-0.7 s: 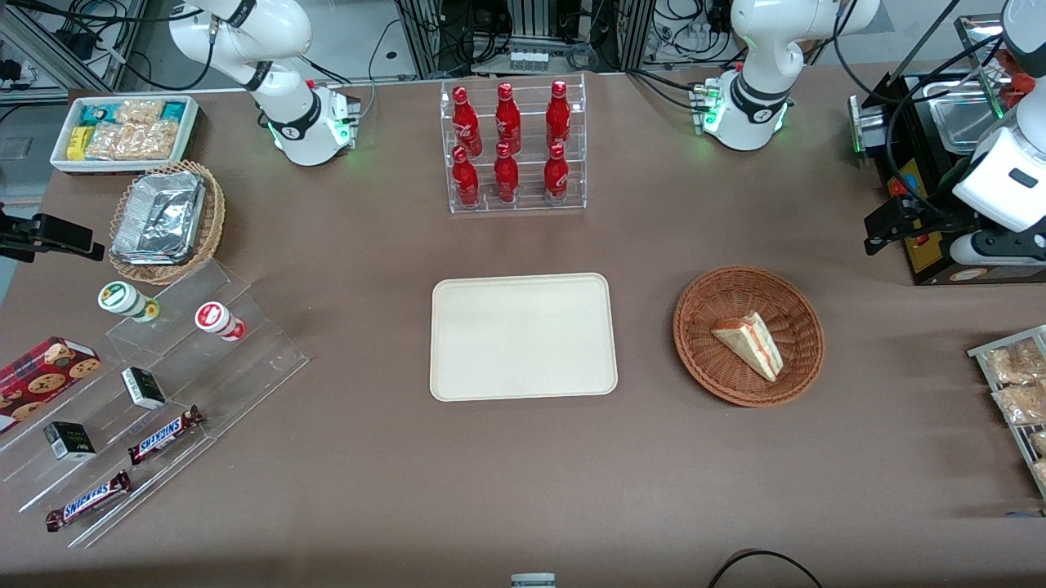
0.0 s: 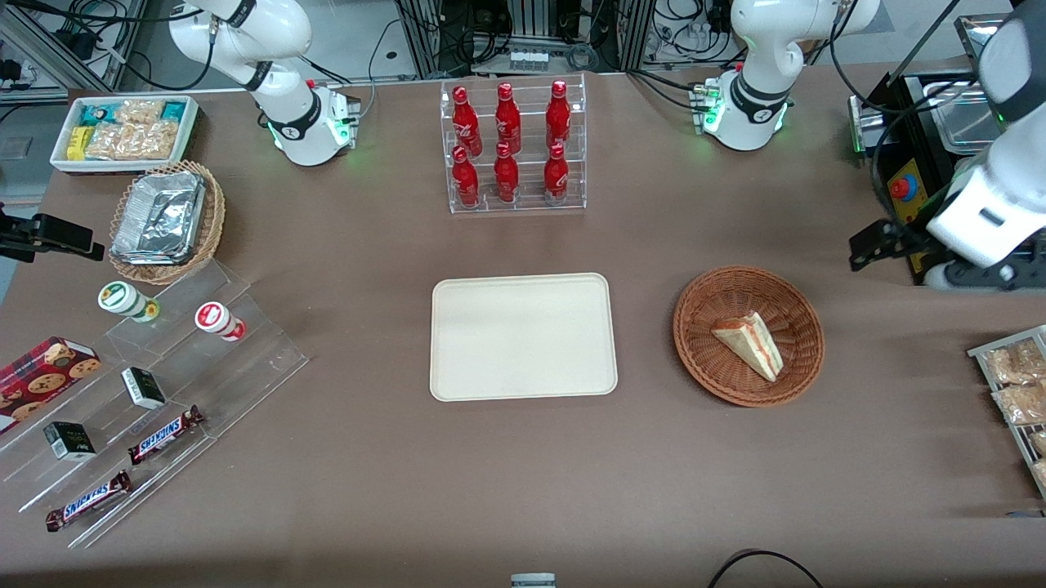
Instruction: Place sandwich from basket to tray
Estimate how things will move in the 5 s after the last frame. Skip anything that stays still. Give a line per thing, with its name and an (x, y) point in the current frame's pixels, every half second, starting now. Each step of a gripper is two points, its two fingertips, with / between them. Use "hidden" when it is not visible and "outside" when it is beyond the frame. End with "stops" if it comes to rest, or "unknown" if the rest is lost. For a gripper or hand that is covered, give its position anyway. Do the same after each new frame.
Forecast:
triangular sandwich: (750, 345) (750, 345) (750, 345) (750, 345) (750, 345) (751, 345) (742, 346) (682, 343) (583, 331) (551, 330) (537, 333)
gripper: (853, 266)/(917, 267) (796, 310)/(850, 304) (762, 329)/(801, 305) (741, 336)/(772, 309) (730, 340)/(760, 313) (738, 341)/(752, 326) (749, 328)/(758, 321) (665, 317)/(672, 314) (567, 304)/(575, 303) (535, 312)/(542, 311) (526, 315)/(533, 315)

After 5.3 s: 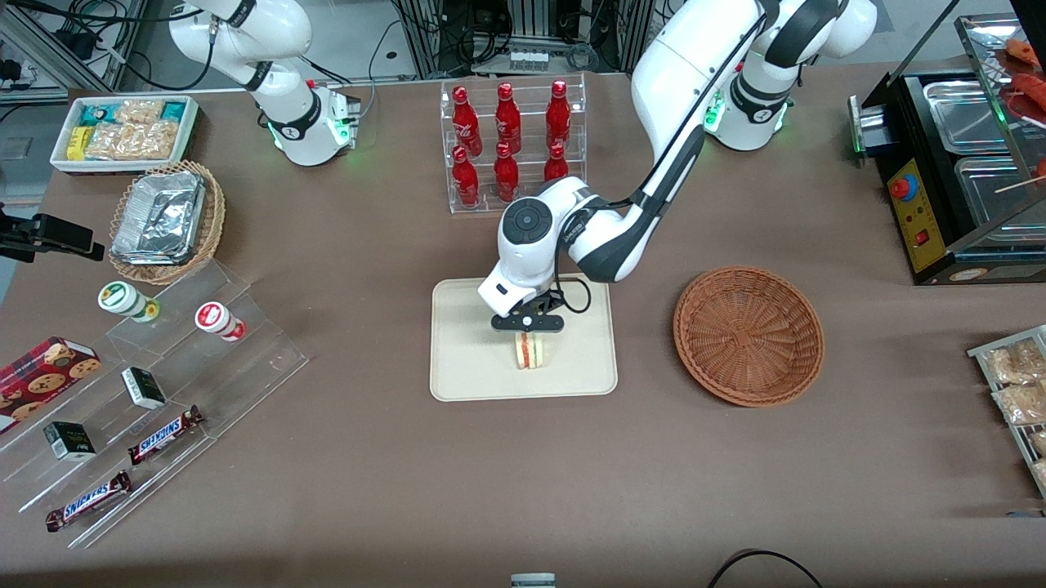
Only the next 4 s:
gripper: (525, 315)/(532, 315) (522, 315)/(529, 315) (507, 316)/(535, 317) (532, 319)/(583, 314) (647, 305)/(707, 295) (783, 272)/(850, 270) (856, 237)/(928, 241) (870, 232)/(942, 235) (884, 231)/(954, 233)

